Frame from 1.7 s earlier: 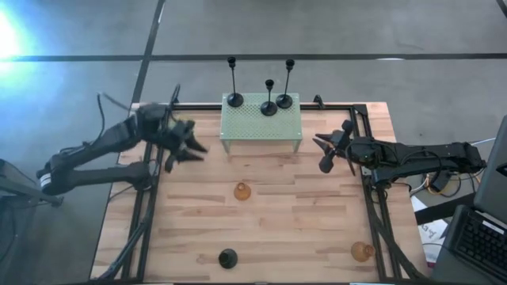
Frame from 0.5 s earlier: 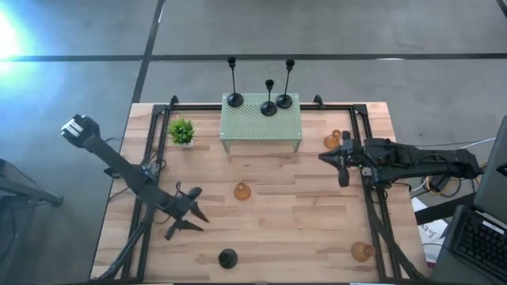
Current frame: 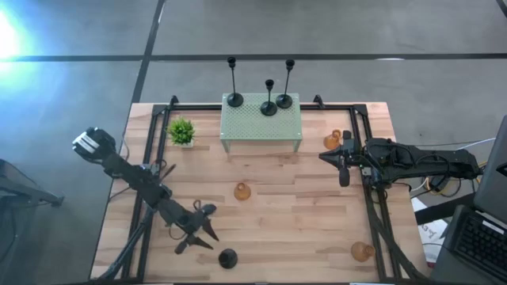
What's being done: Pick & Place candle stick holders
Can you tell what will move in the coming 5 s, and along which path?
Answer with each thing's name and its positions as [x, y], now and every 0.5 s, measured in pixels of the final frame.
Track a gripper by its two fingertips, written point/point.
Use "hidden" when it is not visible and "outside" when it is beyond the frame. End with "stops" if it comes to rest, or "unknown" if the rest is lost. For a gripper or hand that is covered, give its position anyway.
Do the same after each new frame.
short black candlestick holder: [227, 259] [227, 259] [227, 259] [226, 260] [228, 236] [239, 174] [248, 122] [250, 108] [246, 101] stops
robot's left gripper: [218, 243]/[213, 251] [226, 256]/[220, 264] [229, 255]/[224, 263] [231, 262]/[227, 266] [230, 261]/[230, 262] [249, 191]/[249, 192] [249, 112]/[249, 112] [249, 100]/[250, 100] [246, 92]/[247, 93] [245, 90]/[246, 91] [250, 91]/[251, 92]

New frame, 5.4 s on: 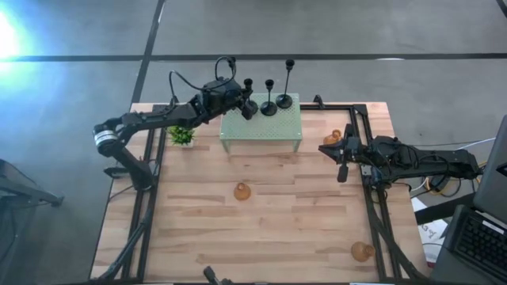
robot's left gripper: [250, 90]/[250, 90] [251, 90]/[252, 91] [252, 91]/[253, 92] [251, 91]/[253, 92] [251, 90]/[252, 92] [249, 90]/[253, 95] [243, 98]/[247, 103] [234, 128]/[236, 134] [235, 167]/[236, 174] [226, 188]/[225, 195] [228, 184]/[228, 192]

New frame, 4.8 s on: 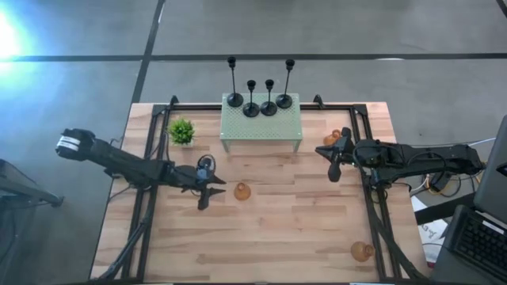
amber glass candle holder: [242, 192] [242, 192] [242, 192] [242, 192] [242, 192] [239, 182] [235, 149] [233, 123] [233, 120] [234, 116] [234, 115]
robot's left gripper: [226, 184]/[226, 191] [232, 184]/[233, 194] [244, 184]/[245, 197] [250, 185]/[251, 197] [251, 187]/[251, 193] [251, 183]/[252, 190] [241, 135]/[244, 142] [232, 105]/[237, 109] [239, 107]/[243, 111] [237, 104]/[242, 108] [236, 103]/[241, 108]

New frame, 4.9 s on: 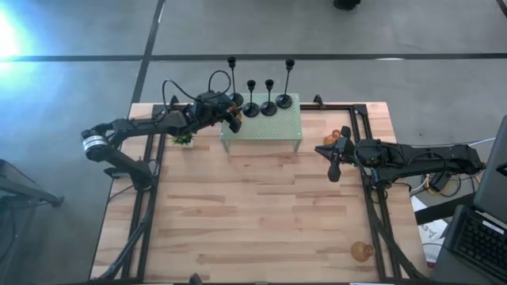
robot's left gripper: [236, 103]/[241, 108] [236, 104]/[240, 109] [235, 103]/[242, 110] [234, 103]/[243, 112] [222, 101]/[231, 113] [213, 128]/[217, 143] [207, 134]/[209, 148] stops
robot's right gripper: [315, 150]/[315, 149] [315, 150]/[315, 149] [315, 150]/[315, 149] [315, 150]/[315, 149] [315, 150]/[315, 149] [326, 144]/[326, 144] [330, 160]/[330, 160] [332, 158]/[332, 158] [331, 159]/[332, 158] [329, 155]/[337, 153] [329, 146]/[340, 144]

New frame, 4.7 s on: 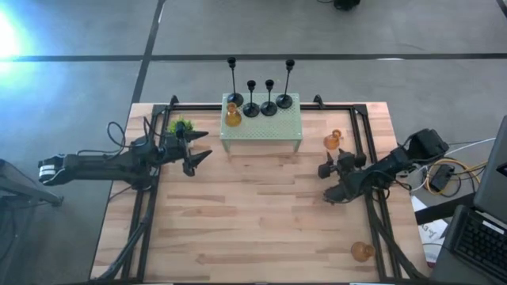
amber glass candle holder: [333, 140] [333, 140] [333, 140] [333, 140] [333, 139] [332, 135] [330, 130] [329, 124] [311, 126] [293, 129] [281, 131]
robot's left gripper: [207, 132]/[211, 149] [206, 130]/[211, 146] [206, 130]/[211, 146] [206, 131]/[211, 147] [206, 130]/[211, 146] [206, 130]/[211, 146] [200, 122]/[208, 135] stops
robot's right gripper: [327, 152]/[337, 149] [331, 144]/[342, 143] [329, 142]/[342, 141] [327, 135]/[340, 135] [331, 134]/[336, 134] [331, 132]/[336, 131] [331, 126]/[336, 125] [324, 120]/[329, 117] [311, 119]/[315, 115] [288, 128]/[290, 123] [277, 129]/[280, 125]

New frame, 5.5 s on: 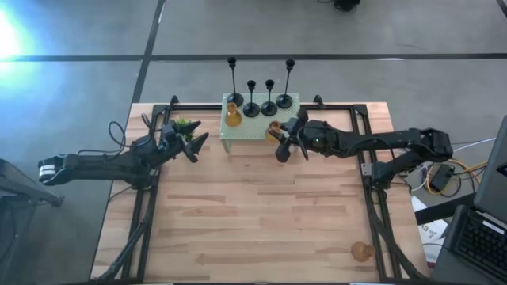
amber glass candle holder: [273, 132] [268, 127] [261, 124] stops
robot's right gripper: [270, 129]/[272, 125] [264, 124]/[267, 119] [257, 120]/[260, 117] [257, 120]/[260, 117] [256, 121]/[259, 117] [257, 121]/[260, 117] [255, 124]/[262, 115] [253, 126]/[263, 113] [256, 127]/[265, 115] [260, 129]/[269, 117] [267, 141]/[274, 128]

